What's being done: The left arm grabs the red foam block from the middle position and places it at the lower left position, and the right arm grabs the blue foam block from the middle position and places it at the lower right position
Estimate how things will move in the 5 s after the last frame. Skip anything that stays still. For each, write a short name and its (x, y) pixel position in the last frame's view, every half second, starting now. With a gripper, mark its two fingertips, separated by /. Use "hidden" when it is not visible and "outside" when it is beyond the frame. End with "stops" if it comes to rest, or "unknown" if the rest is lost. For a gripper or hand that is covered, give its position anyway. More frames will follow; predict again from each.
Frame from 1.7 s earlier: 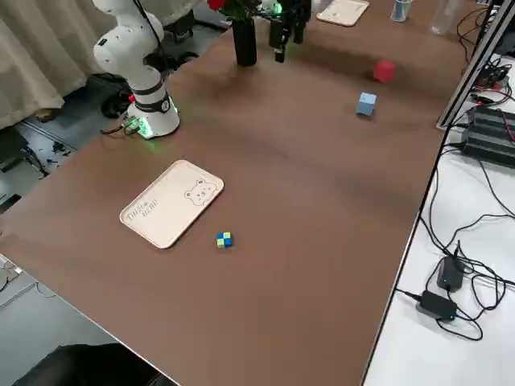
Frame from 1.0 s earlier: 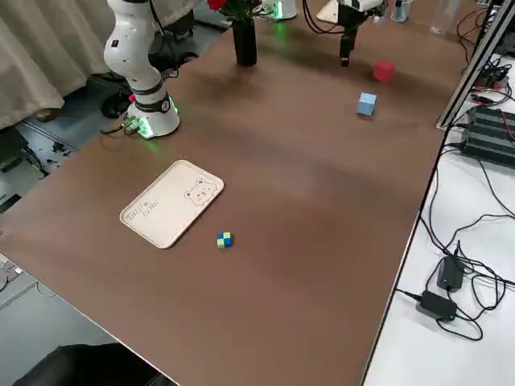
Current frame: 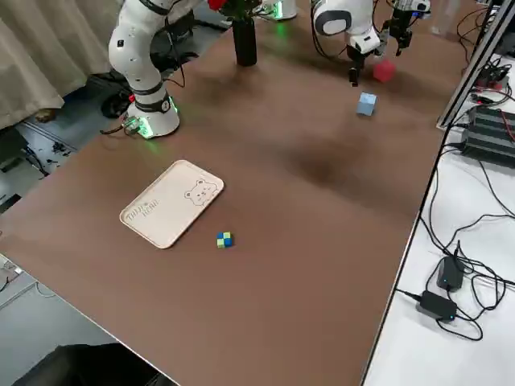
blue foam block: (367, 104) (367, 104) (367, 104) (367, 104) (366, 104) (365, 105) (362, 106) (359, 107) (337, 107) (310, 106) (274, 121)
red foam block: (384, 70) (384, 70) (384, 70) (384, 49) (384, 22) (382, 1) (370, 1) (357, 1) hidden hidden hidden
robot's left gripper: (397, 55)/(384, 47) (399, 64)/(385, 58) (388, 75)/(376, 68) (391, 63)/(382, 57) (393, 24)/(387, 17) (382, 2)/outside (363, 2)/outside (358, 0)/outside (353, 7)/(348, 0) (358, 4)/outside outside
robot's right gripper: (355, 85)/(361, 69) (366, 91)/(371, 74) (369, 98)/(374, 82) (364, 105)/(369, 89) (364, 107)/(369, 91) (365, 108)/(370, 94) (366, 107)/(370, 96) (361, 108)/(364, 98) (356, 98)/(361, 89) (328, 91)/(337, 81) (259, 126)/(270, 111)

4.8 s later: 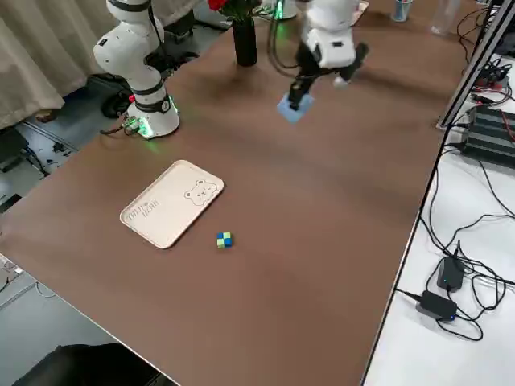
blue foam block: (295, 106) (244, 142) (194, 179) (175, 203) (174, 208) (173, 212) stops
robot's right gripper: (293, 108)/(302, 94) (230, 151)/(239, 136) (193, 183)/(201, 169) (174, 207)/(182, 191) (172, 214)/(180, 197) (169, 216)/(180, 192) (214, 177)/(219, 150) (270, 112)/(280, 93) (269, 85)/(289, 66) (279, 70)/(297, 51) (283, 75)/(301, 57)

